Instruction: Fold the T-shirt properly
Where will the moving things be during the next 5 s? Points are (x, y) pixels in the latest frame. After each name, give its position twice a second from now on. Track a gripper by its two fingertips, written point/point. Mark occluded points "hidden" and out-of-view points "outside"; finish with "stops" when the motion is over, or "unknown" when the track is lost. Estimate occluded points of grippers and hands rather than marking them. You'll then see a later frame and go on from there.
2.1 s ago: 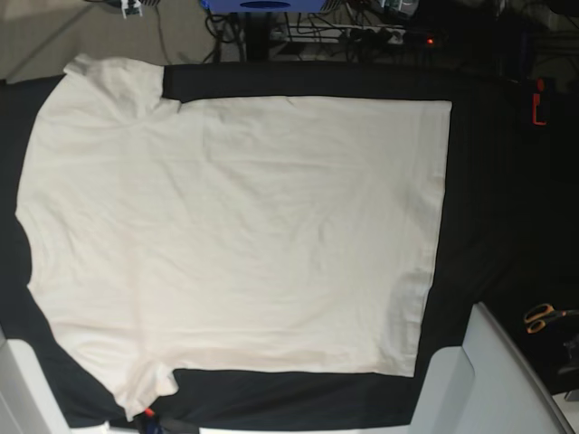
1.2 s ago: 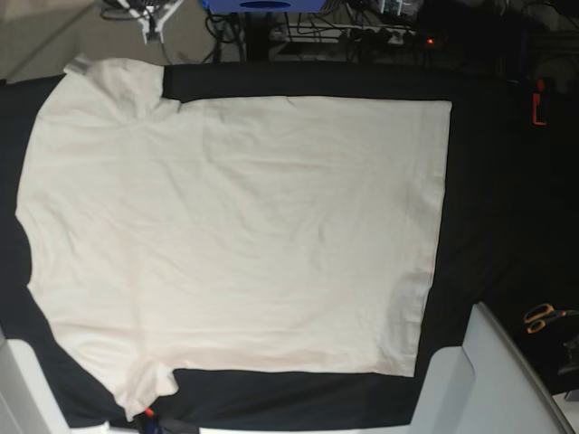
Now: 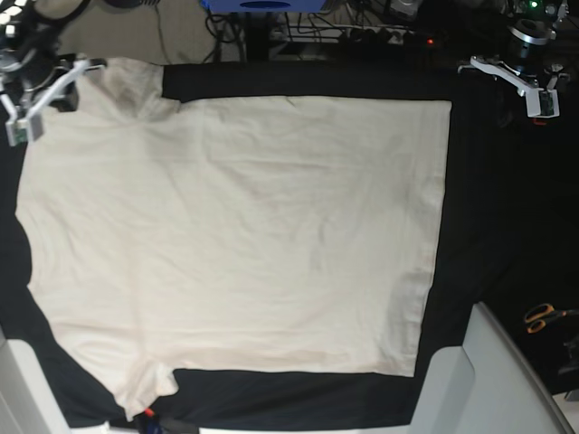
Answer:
robot's left gripper: (505, 121)/(505, 121) (530, 152)/(526, 153) (527, 137)/(523, 138) (527, 145)/(523, 145) (504, 131)/(495, 133) (463, 110)/(446, 115) (461, 101)/(445, 107) (456, 115)/(441, 123) (447, 115)/(441, 117) (443, 117)/(442, 117) (451, 151)/(450, 151)
robot's right gripper: (72, 109)/(71, 109) (45, 107)/(23, 96) (66, 109)/(49, 96) (72, 102)/(55, 89) (68, 85)/(67, 84) (69, 85)/(69, 85) (76, 91)/(75, 90) (76, 91)/(75, 90) (76, 91)/(75, 90) (76, 91)/(75, 90) (61, 119)/(61, 119)

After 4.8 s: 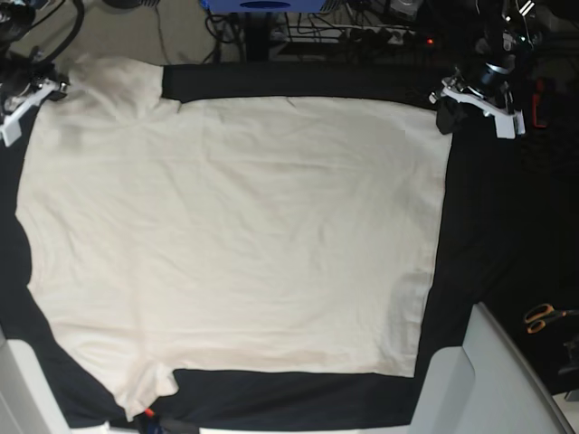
white T-shirt: (224, 231) (222, 236) (219, 245) (219, 264) (221, 274) (223, 277) (224, 279) (225, 280) stops
robot's left gripper: (446, 130)/(444, 130) (452, 162)/(450, 163) (438, 188)/(437, 189) (440, 210)/(439, 211) (458, 248)/(457, 249) (433, 255)/(432, 255) (426, 273)/(425, 274) (430, 280)/(429, 281) (430, 279)/(429, 280) (439, 281)/(438, 281) (444, 281)/(437, 283)
robot's right gripper: (63, 98)/(62, 98) (45, 138)/(44, 137) (29, 163)/(29, 162) (27, 202)/(26, 202) (40, 238)/(39, 238) (55, 252)/(54, 252) (72, 271)/(71, 271) (74, 292)/(73, 292) (72, 300)/(71, 299) (71, 302)/(71, 302) (79, 309)/(61, 303)

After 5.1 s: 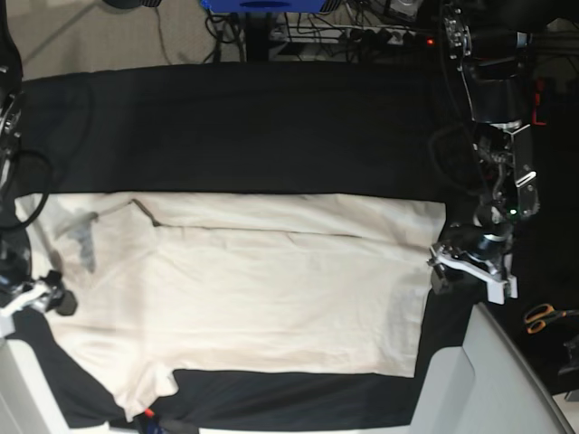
white T-shirt: (225, 284) (225, 284) (225, 284) (225, 284) (225, 284) (225, 284) (225, 284) (225, 284) (225, 283) (223, 252) (223, 220)
robot's left gripper: (460, 282)/(437, 289) (489, 233)/(460, 239) (483, 194)/(454, 198) (465, 181)/(437, 188) (458, 178)/(433, 188) (458, 187)/(442, 205) (439, 207)/(425, 227) (423, 216)/(409, 232) (417, 209)/(416, 210) (423, 174)/(422, 174) (425, 136)/(424, 137)
robot's right gripper: (72, 316)/(51, 306) (34, 226)/(26, 207) (39, 210)/(38, 188) (24, 218)/(25, 197) (39, 213)/(39, 212) (40, 210)/(40, 209) (40, 210)/(40, 209) (39, 207)/(39, 206) (39, 205)/(39, 204) (23, 178)/(23, 177) (17, 149)/(17, 148)

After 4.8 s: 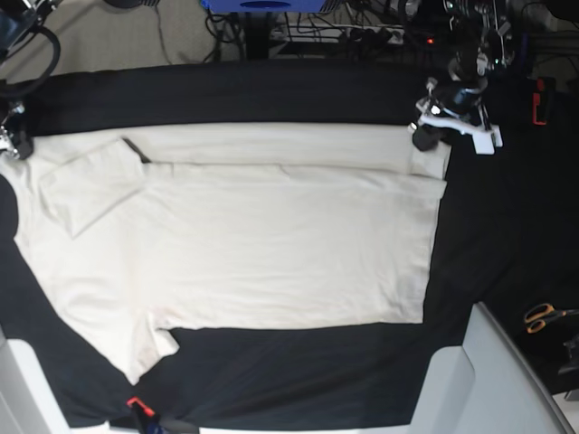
white T-shirt: (223, 231) (224, 204) (226, 190) (227, 187) stops
robot's left gripper: (423, 148)/(422, 148) (437, 119)/(436, 120) (437, 103)/(436, 104) (443, 91)/(431, 99) (512, 55)/(500, 70) (505, 207)/(484, 214) (478, 233)/(454, 235) (487, 228)/(464, 231) (485, 228)/(461, 231) (483, 223)/(459, 225) (483, 222)/(459, 224)
robot's right gripper: (21, 160)/(21, 159) (22, 127)/(21, 126) (28, 109)/(27, 108) (31, 114)/(25, 101) (19, 71)/(12, 54) outside (35, 236)/(17, 227) (36, 229)/(35, 228) (44, 225)/(43, 224) (32, 216)/(30, 215) (55, 205)/(36, 205)

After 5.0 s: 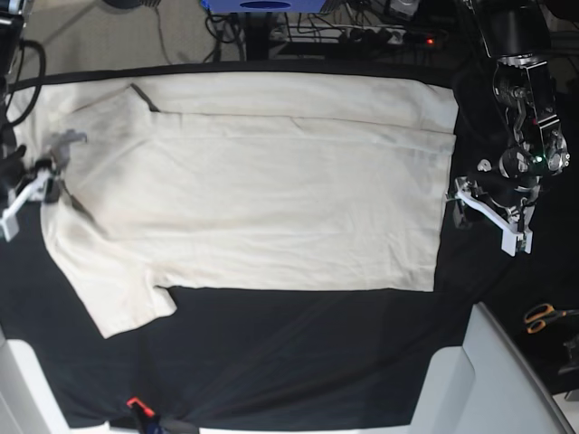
robot's left gripper: (483, 222)/(459, 224) (484, 219)/(460, 222) (485, 215)/(461, 218) (486, 216)/(462, 218) (486, 218)/(462, 220) (476, 269)/(456, 278) (447, 271)/(426, 279) (425, 278)/(404, 285) (422, 277)/(421, 277) (433, 300)/(432, 300) (435, 291)/(434, 291)
robot's right gripper: (55, 205)/(36, 205) (50, 256)/(27, 253) (68, 249)/(45, 246) (55, 247)/(54, 247) (46, 260)/(45, 260) (48, 261)/(46, 261) (41, 260)/(40, 260) (43, 259)/(42, 259) (48, 255)/(47, 255) (55, 271)/(54, 271) (47, 276)/(46, 277)

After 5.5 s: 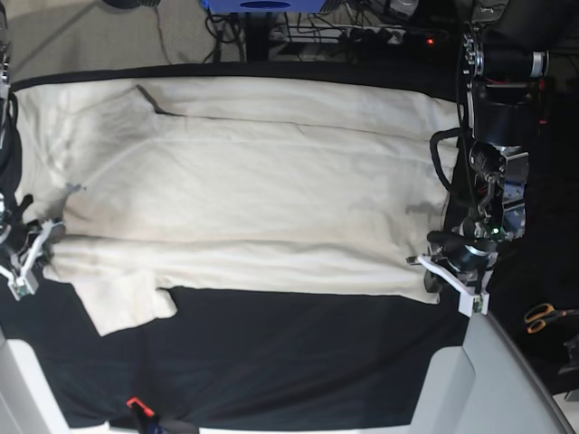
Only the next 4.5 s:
white T-shirt: (228, 190) (227, 179) (226, 168) (224, 161) stops
robot's left gripper: (432, 289)/(431, 289) (433, 267)/(432, 267) (449, 248)/(448, 248) (446, 229)/(444, 229) (440, 197)/(439, 196) (430, 190)/(429, 190) (432, 190)/(430, 190) (431, 191)/(430, 191) (431, 194)/(430, 194) (435, 210)/(433, 210)
robot's right gripper: (49, 267)/(48, 267) (53, 243)/(52, 244) (44, 237)/(43, 238) (37, 215)/(36, 216) (51, 198)/(50, 199) (45, 263)/(17, 272) (90, 276)/(64, 278) (108, 262)/(83, 266) (92, 264)/(91, 264) (80, 277)/(80, 277)

